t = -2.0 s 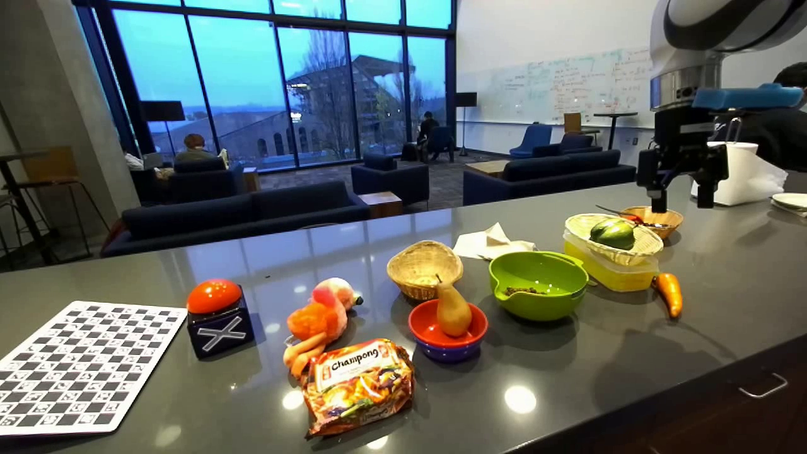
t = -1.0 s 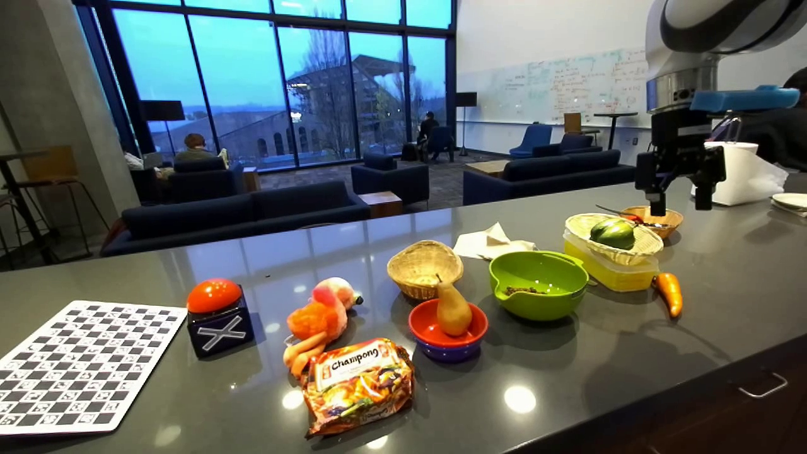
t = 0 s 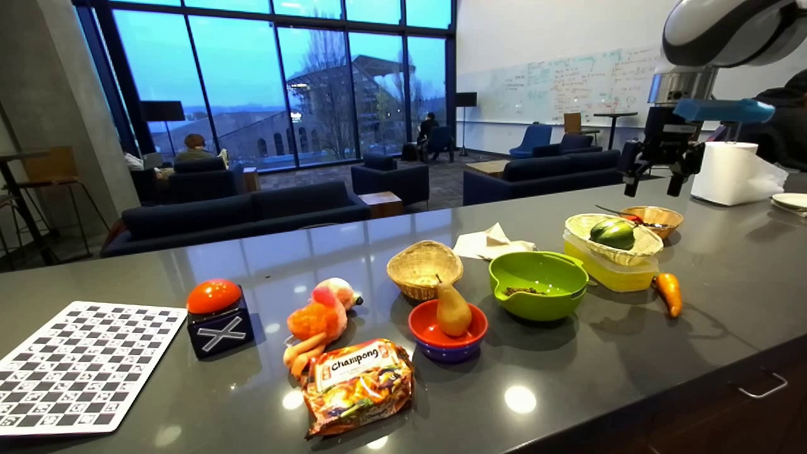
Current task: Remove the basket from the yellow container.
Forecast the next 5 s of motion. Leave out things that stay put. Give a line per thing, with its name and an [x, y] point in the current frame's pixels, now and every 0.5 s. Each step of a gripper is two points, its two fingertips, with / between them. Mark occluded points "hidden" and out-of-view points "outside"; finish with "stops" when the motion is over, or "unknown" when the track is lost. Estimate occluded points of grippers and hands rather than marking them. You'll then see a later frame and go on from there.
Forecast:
gripper: [670, 198]/[630, 198] [674, 194]/[634, 191] [661, 198]/[622, 196] [649, 209]/[613, 209] [648, 214]/[613, 214] [648, 226]/[613, 224] [649, 221]/[614, 219] [652, 228]/[615, 227] [636, 239]/[605, 236] [624, 240]/[614, 239] [618, 236]/[614, 235]

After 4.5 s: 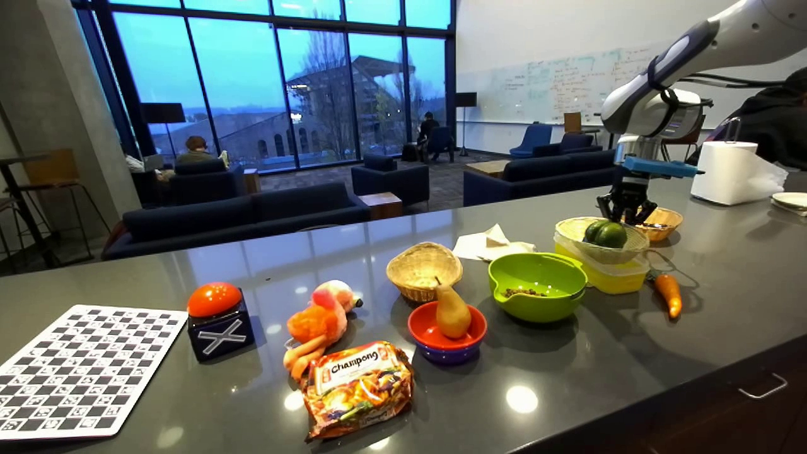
pale woven basket: [601, 240] [596, 236] [589, 227] [583, 218] [581, 208] [596, 198] [619, 197] [633, 197] [643, 199] [639, 204] [635, 208]
small green toy watermelon: [605, 236] [597, 231] [588, 225] [581, 218] [578, 205] [595, 192] [616, 190] [631, 190] [640, 192] [635, 196] [630, 199]
gripper: [624, 240]/[614, 239] [617, 235]/[614, 235] [611, 220]/[608, 219] [607, 216]/[604, 215] [600, 205]/[597, 203] [617, 199]/[614, 198] [640, 202]/[638, 199] [660, 202]/[657, 200] [667, 206]/[664, 203] [661, 215]/[659, 212] [661, 218]/[658, 215]

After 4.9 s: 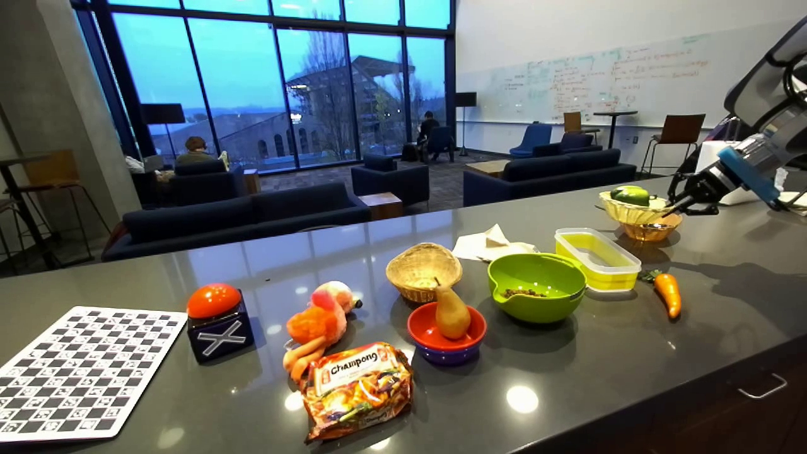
pale woven basket: [636, 208] [635, 205] [633, 198] [615, 190] [587, 183] [566, 183] [553, 191] [541, 198] [538, 204] [536, 210] [535, 212]
small green toy watermelon: [630, 199] [630, 197] [628, 190] [611, 182] [584, 174] [563, 174] [549, 183] [537, 191] [535, 197] [533, 204] [532, 207]
gripper: [661, 218]/[658, 216] [658, 217]/[656, 214] [659, 211]/[657, 208] [643, 195]/[640, 193] [610, 185]/[607, 183] [588, 187]/[585, 185] [570, 198]/[568, 196] [562, 205]/[560, 203] [558, 214]/[556, 212] [555, 220]/[553, 218] [555, 220]/[553, 218]

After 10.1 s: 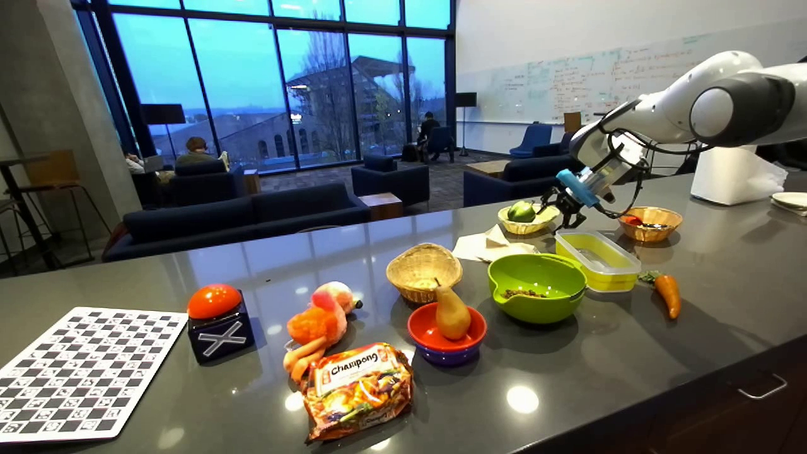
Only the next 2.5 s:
gripper: [553, 233]/[538, 216] [561, 232]/[543, 214] [577, 226]/[556, 209] [600, 219]/[573, 204] [619, 216]/[587, 202] [639, 219]/[604, 205]

